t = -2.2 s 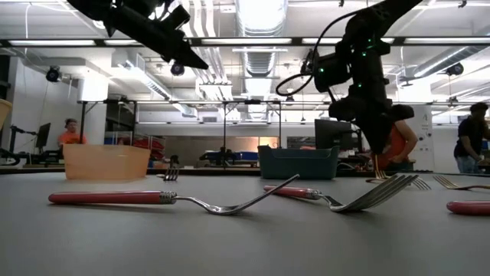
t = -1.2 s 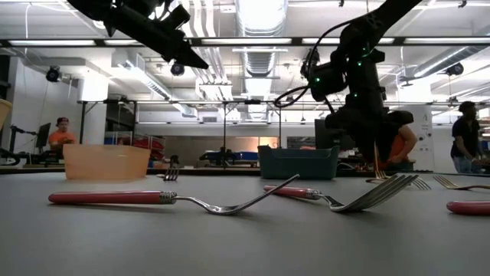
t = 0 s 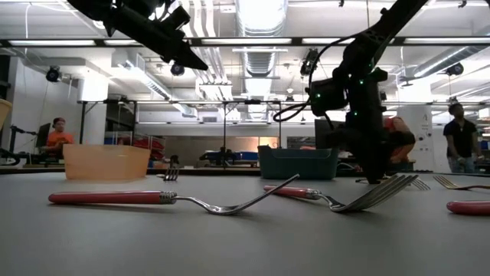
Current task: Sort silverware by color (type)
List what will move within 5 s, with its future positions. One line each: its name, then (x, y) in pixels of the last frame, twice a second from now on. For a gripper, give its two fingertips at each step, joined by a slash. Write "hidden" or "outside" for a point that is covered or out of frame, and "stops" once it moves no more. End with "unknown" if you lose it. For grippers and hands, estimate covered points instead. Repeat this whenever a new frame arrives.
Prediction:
red-handled fork: (388, 182) (369, 170) (291, 110) (268, 78) (249, 50) (242, 38) (235, 49) stops
robot's left gripper: (206, 69)/(206, 69) (207, 67)/(207, 67) (215, 46)/(214, 45) (212, 42)/(210, 40) (201, 28)/(199, 27) (201, 31)/(195, 25) (201, 63)/(197, 50) (224, 65)/(216, 50) (236, 56)/(227, 42) (244, 49)/(237, 37) (242, 45)/(242, 44)
robot's right gripper: (373, 186)/(376, 185) (359, 174)/(359, 174) (287, 110)/(287, 110) (250, 60)/(250, 60) (249, 30)/(249, 30) (242, 31)/(242, 31) (233, 50)/(233, 50) (233, 53)/(233, 53) stops

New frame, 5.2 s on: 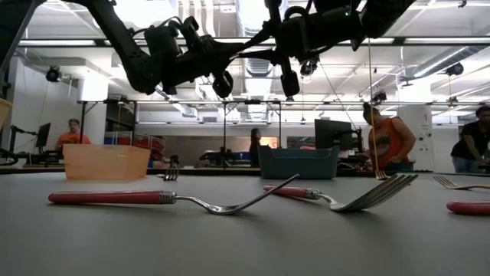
red-handled fork: (234, 52) (233, 52) (232, 53) (227, 57) (234, 67) (238, 68) (237, 69) (243, 66) (248, 61) (253, 60) (257, 64)
robot's left gripper: (242, 45)/(242, 45) (242, 45)/(242, 45) (239, 42)/(239, 42) (229, 52)/(229, 52) (229, 60)/(229, 60) (232, 58)/(232, 58) (226, 55)/(226, 55) (235, 48)/(235, 48) (240, 40)/(240, 40) stops
robot's right gripper: (234, 56)/(234, 56) (235, 61)/(233, 54) (238, 63)/(235, 56) (247, 71)/(245, 64) (264, 59)/(267, 57) (243, 44)/(245, 44) (241, 37)/(244, 38) (244, 49)/(249, 51) (243, 53)/(249, 55) (245, 54)/(248, 55) (248, 58)/(248, 58)

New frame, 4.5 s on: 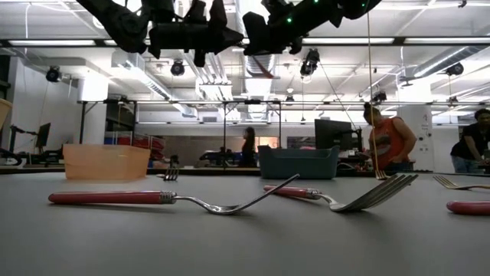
red-handled fork: (253, 60) (257, 64) (270, 71) (283, 89) (289, 111) (296, 134) (299, 145) (300, 152) (301, 160) (301, 161) hidden
robot's left gripper: (241, 37)/(241, 37) (241, 40)/(241, 39) (229, 44)/(233, 40) (209, 28)/(213, 23) (203, 28)/(206, 22) (203, 28)/(207, 23) (203, 28)/(207, 23) (203, 28)/(207, 23) (203, 28)/(207, 23) (203, 28)/(207, 23) (203, 35)/(206, 30)
robot's right gripper: (245, 54)/(248, 55) (248, 58)/(248, 58) (259, 69)/(259, 69) (275, 89)/(275, 89) (283, 123)/(283, 123) (290, 146)/(290, 146) (291, 149)/(291, 149) (290, 157)/(290, 157) (290, 165)/(290, 165) (289, 164)/(288, 165) (291, 152)/(289, 153)

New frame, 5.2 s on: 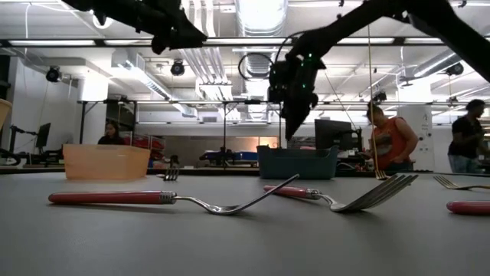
red-handled fork: (173, 198) (173, 198) (173, 198) (173, 198) (173, 198) (173, 198) (174, 198) (176, 197) (179, 196) (177, 179) (156, 95)
robot's left gripper: (202, 45)/(205, 40) (207, 45)/(208, 38) (195, 39)/(193, 25) (188, 63)/(184, 47) (165, 111)/(156, 102) (165, 125)/(153, 118) (170, 158)/(153, 155) (161, 194)/(146, 197) (165, 199)/(157, 202) (172, 181)/(170, 181) (162, 89)/(160, 88)
robot's right gripper: (289, 138)/(288, 138) (281, 102)/(280, 103) (273, 67)/(272, 68) (272, 63)/(271, 64) (269, 59)/(268, 60) (269, 49)/(268, 51) (278, 52)/(276, 54) (282, 46)/(280, 48) (282, 48)/(279, 50) (282, 48)/(279, 50) (280, 56)/(278, 56)

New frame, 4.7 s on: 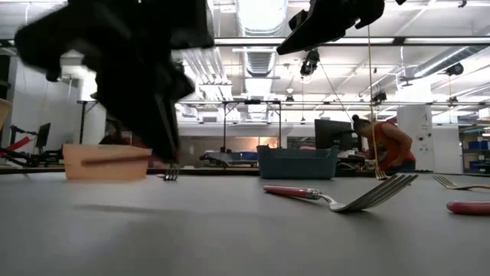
red-handled fork: (172, 156) (145, 54) (59, 33) (19, 14) hidden hidden hidden hidden hidden hidden hidden
yellow container: (3, 115) (3, 115) (3, 115) (3, 115) (3, 115) (3, 115) (3, 115) (4, 121) (6, 125) (8, 131) (10, 139)
robot's left gripper: (175, 154)/(173, 154) (139, 63)/(136, 61) (38, 39)/(34, 36) outside outside outside outside outside outside outside outside
robot's right gripper: (282, 49)/(279, 50) (278, 55)/(276, 56) (262, 45)/(262, 45) (265, 61)/(265, 61) (267, 68)/(267, 68) (266, 68)/(266, 67) (268, 72)/(268, 71) stops

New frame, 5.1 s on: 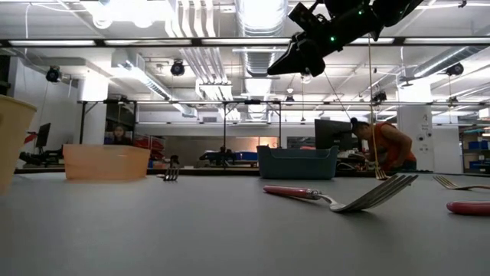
robot's left gripper: outside outside outside outside outside outside (29, 35)/(24, 31) (86, 40)/(83, 39) (124, 69)/(122, 68) (152, 76)/(151, 76) (163, 65)/(162, 65)
robot's right gripper: (268, 72)/(268, 71) (268, 72)/(268, 71) (268, 72)/(268, 71) (268, 72)/(268, 71) (268, 72)/(268, 71) (268, 72)/(268, 71) (268, 72)/(268, 71) (268, 72)/(268, 71) (268, 72)/(268, 71) (270, 77)/(271, 77) (280, 92)/(282, 93)

